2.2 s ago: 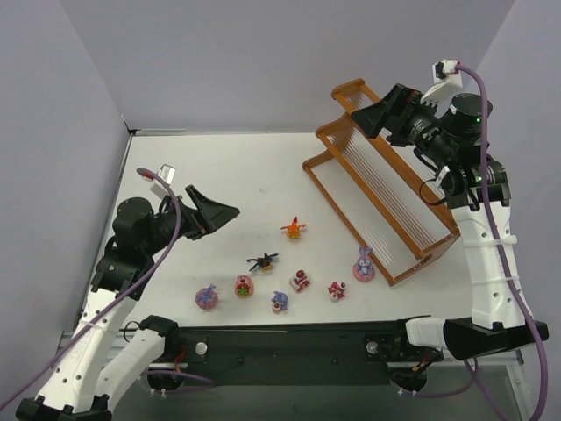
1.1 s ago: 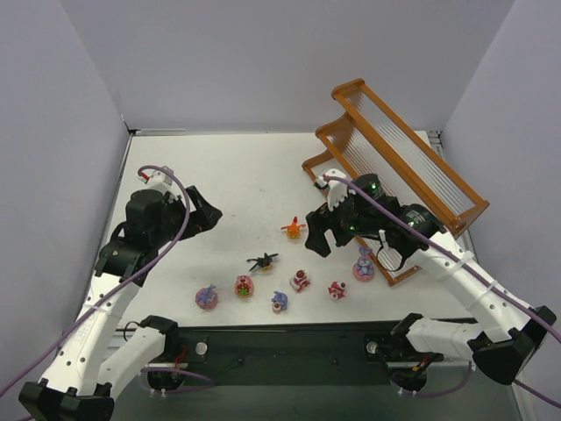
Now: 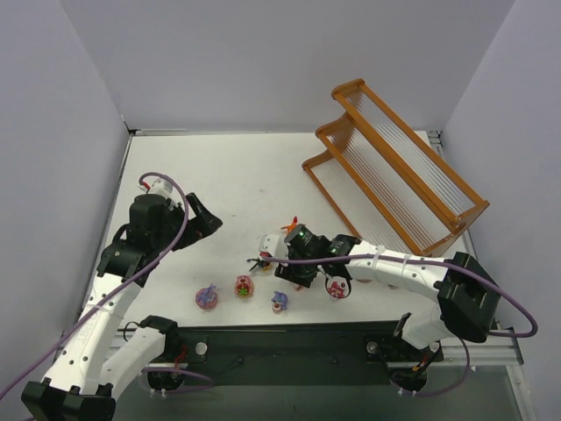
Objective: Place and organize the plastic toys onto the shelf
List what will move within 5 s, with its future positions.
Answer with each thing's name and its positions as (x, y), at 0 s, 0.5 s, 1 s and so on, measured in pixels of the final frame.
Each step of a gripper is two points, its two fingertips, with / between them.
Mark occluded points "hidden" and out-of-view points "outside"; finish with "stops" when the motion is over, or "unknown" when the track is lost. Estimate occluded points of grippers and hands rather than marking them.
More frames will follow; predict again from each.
pink bear toy with strawberry hat: (300, 281) (300, 279) (305, 264) (326, 217) (388, 167) (438, 171) (437, 178) (443, 181) stops
robot's left gripper: (196, 233)/(221, 221) (195, 235)/(219, 222) (195, 236)/(220, 223) (198, 237)/(223, 224) (201, 237)/(225, 224) (202, 236)/(226, 224) (206, 240)/(230, 231) (209, 238)/(233, 230) (210, 239)/(234, 230) (210, 239)/(234, 230) (205, 237)/(230, 229)
robot's right gripper: (295, 277)/(298, 264) (297, 273)/(299, 268) (301, 264)/(303, 261) (319, 208)/(323, 205) (395, 165)/(401, 165) (438, 165)/(444, 165) (444, 169)/(450, 169) (451, 172)/(457, 171) (445, 176)/(460, 175) (445, 165)/(469, 164) (318, 208)/(332, 193)

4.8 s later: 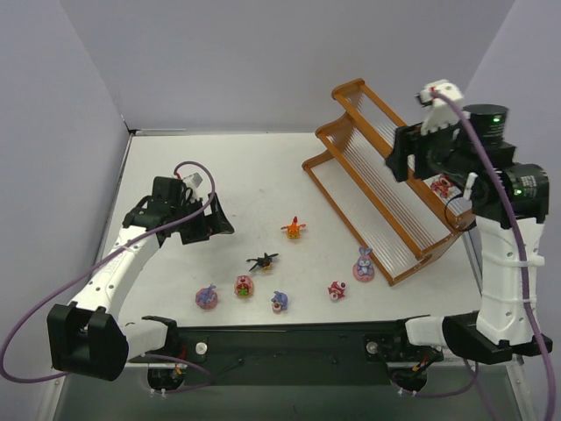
small pink and white bear toy: (337, 290) (337, 290) (337, 290) (337, 290) (337, 290) (337, 291) (333, 285) (335, 188) (377, 145) (402, 141) (409, 144)
robot's right gripper: (389, 159)/(410, 151) (306, 250)/(319, 237) (329, 276)/(341, 267) (327, 282)/(338, 275) (326, 284)/(338, 278) (329, 290)/(341, 285) (335, 287)/(338, 285) (329, 179)/(335, 178) (387, 139)/(393, 139) (414, 137)/(420, 138) (413, 142)/(418, 142)

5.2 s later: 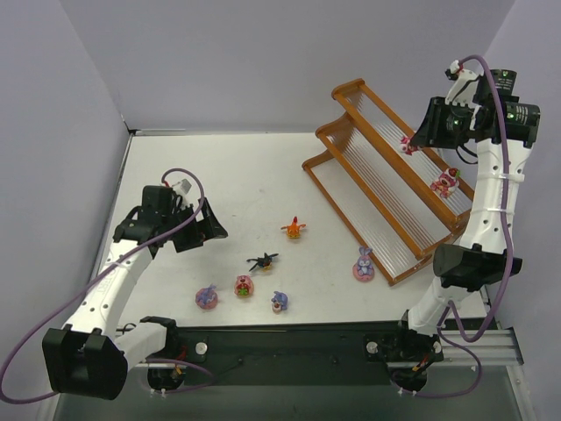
robot's left gripper: (203, 244)/(227, 234) (203, 244)/(227, 234) (203, 244)/(227, 234) (203, 247)/(227, 236) (203, 248)/(227, 237) (203, 247)/(227, 237) (200, 247)/(224, 237) (183, 245)/(211, 233) (179, 249)/(207, 237) stops
robot's right gripper: (413, 141)/(419, 142) (413, 146)/(419, 147) (413, 146)/(419, 146) (408, 141)/(418, 141) (408, 137)/(421, 138) (397, 125)/(412, 125) (286, 230)/(295, 218) (243, 298)/(246, 287) (235, 296)/(238, 286) (229, 293)/(234, 275) (232, 291)/(235, 275)

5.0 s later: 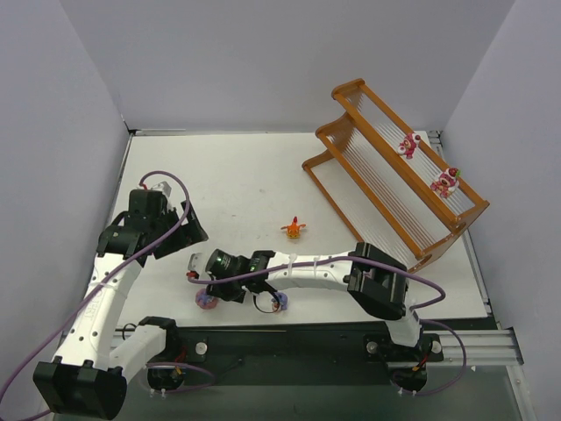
robot's left gripper: (179, 248)/(207, 236) (179, 248)/(207, 236) (181, 227)/(208, 215) (184, 238)/(211, 227) (186, 241)/(213, 230) (189, 240)/(215, 228) (190, 239)/(216, 227) (191, 240)/(217, 228) (191, 239)/(217, 228) (188, 235)/(215, 225) (225, 227)/(250, 227)
robot's right gripper: (232, 291)/(235, 275) (233, 281)/(235, 275) (254, 223)/(257, 215) (303, 133)/(309, 126) (350, 100)/(357, 95) (357, 101)/(364, 97) (362, 103)/(370, 99) (364, 105)/(372, 100) (359, 103)/(376, 95) (349, 117)/(367, 109) (367, 171)/(388, 164)

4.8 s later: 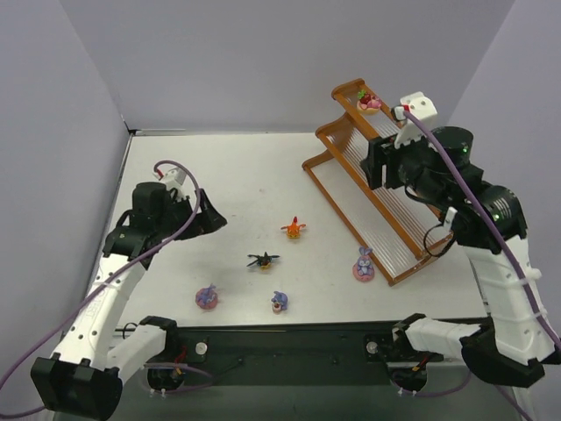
robot's left gripper: (201, 227)/(227, 221) (281, 240)/(308, 246) (335, 249)/(358, 249) (363, 275)/(372, 275) (374, 284)/(380, 284) (359, 277)/(365, 276) (339, 268)/(352, 269) (339, 254)/(361, 267) (344, 257)/(365, 276) (345, 254)/(365, 275) (349, 254)/(362, 268)
robot's right gripper: (362, 160)/(382, 152) (371, 175)/(391, 172) (384, 187)/(405, 188) (393, 199)/(414, 200) (392, 203)/(413, 204) (392, 205)/(413, 206) (393, 205)/(414, 206) (396, 201)/(417, 202) stops

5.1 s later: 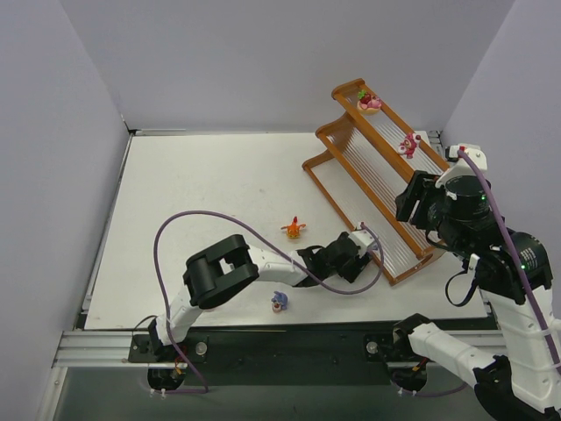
purple bunny toy with pink base: (362, 255) (362, 255) (360, 255) (366, 256) (368, 255) hidden (355, 253) (372, 251) (385, 251) (391, 252) (393, 253)
robot's left gripper: (349, 255)/(362, 268) (349, 264)/(349, 264) (343, 255)/(362, 271) (350, 253)/(372, 270) (350, 247)/(372, 264) (349, 247)/(366, 259) (342, 251)/(357, 266) (370, 244)/(382, 263) (377, 253)/(386, 272) (387, 248)/(393, 269) (389, 248)/(392, 270)

